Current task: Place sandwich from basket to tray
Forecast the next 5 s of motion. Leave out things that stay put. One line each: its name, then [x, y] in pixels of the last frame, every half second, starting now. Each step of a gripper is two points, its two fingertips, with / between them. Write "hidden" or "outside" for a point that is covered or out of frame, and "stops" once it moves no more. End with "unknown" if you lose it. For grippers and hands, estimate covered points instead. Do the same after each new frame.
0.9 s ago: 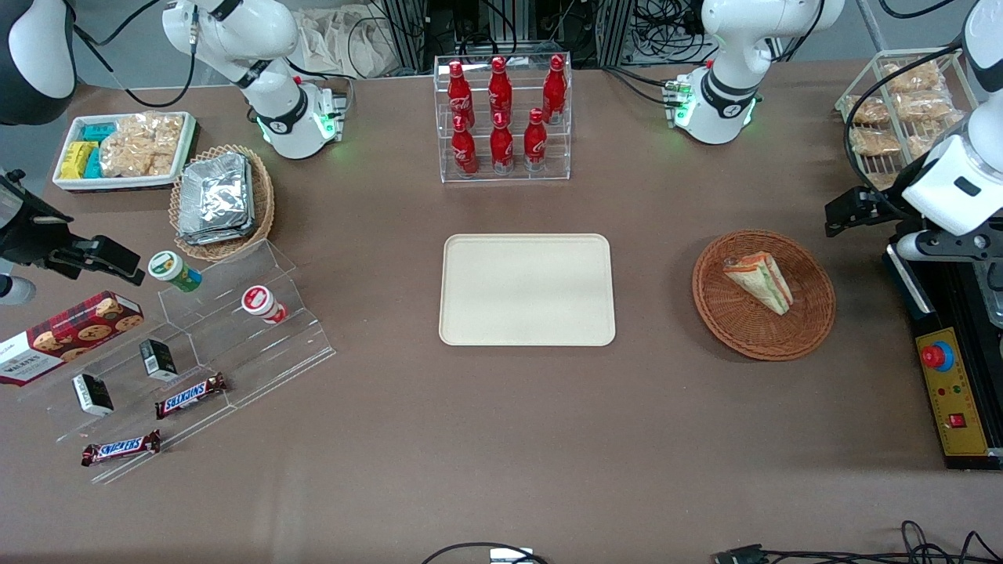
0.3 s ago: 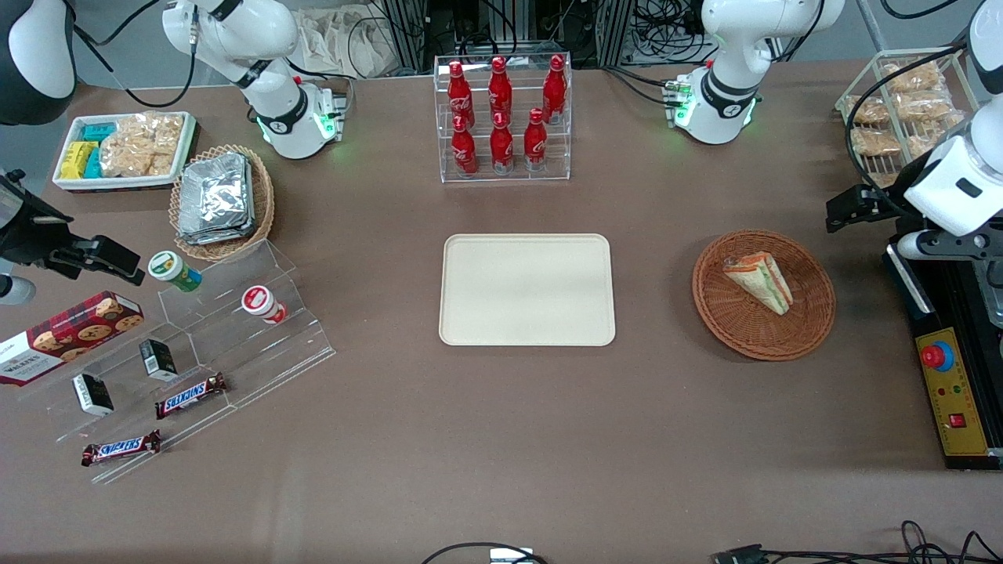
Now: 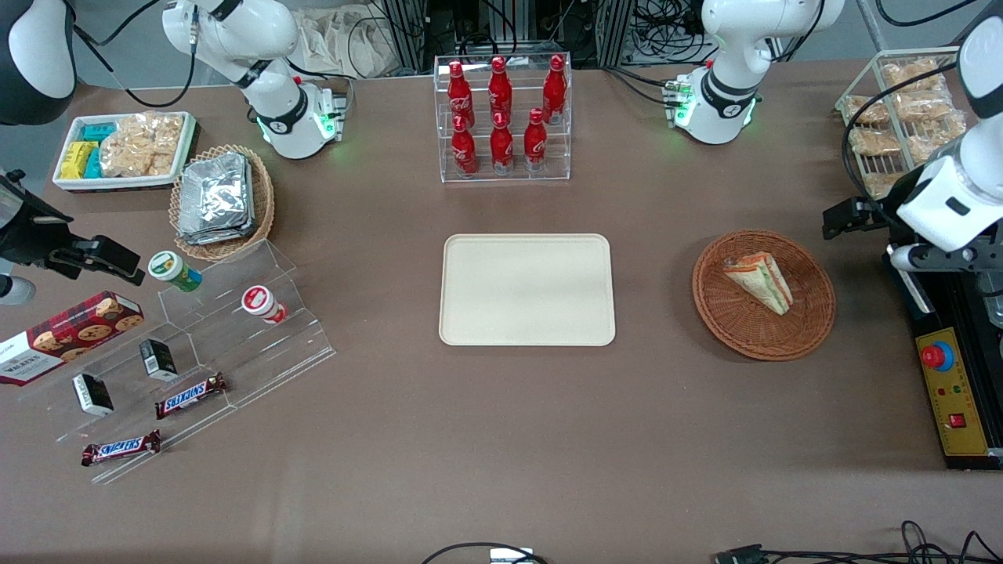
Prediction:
triangular sandwich: [762, 280] [762, 280] [762, 280] [762, 280] [762, 280] [762, 280] [767, 281] [763, 277] [700, 276] [630, 266] [599, 273]
gripper: [827, 235]/[888, 234] [806, 260]/[857, 249] [781, 271]/[823, 253] [765, 277]/[801, 258] [755, 283]/[787, 264] [747, 288]/[772, 271] [757, 287]/[768, 279] [756, 273]/[765, 270] [693, 267]/[703, 266] [623, 252]/[632, 253] [585, 259]/[594, 262]

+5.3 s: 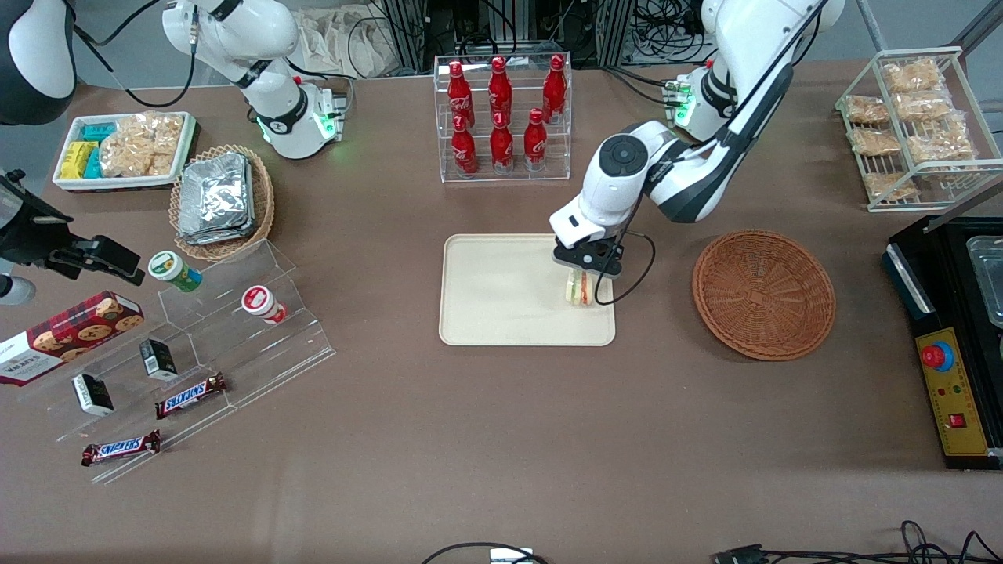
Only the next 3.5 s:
gripper: [577, 263]/[585, 265] [573, 274]/[581, 276] [561, 271]/[593, 278] [570, 293]/[613, 296] [604, 321]/[650, 316] [638, 339]/[685, 326] [669, 343]/[717, 328] [751, 308]/[804, 298]

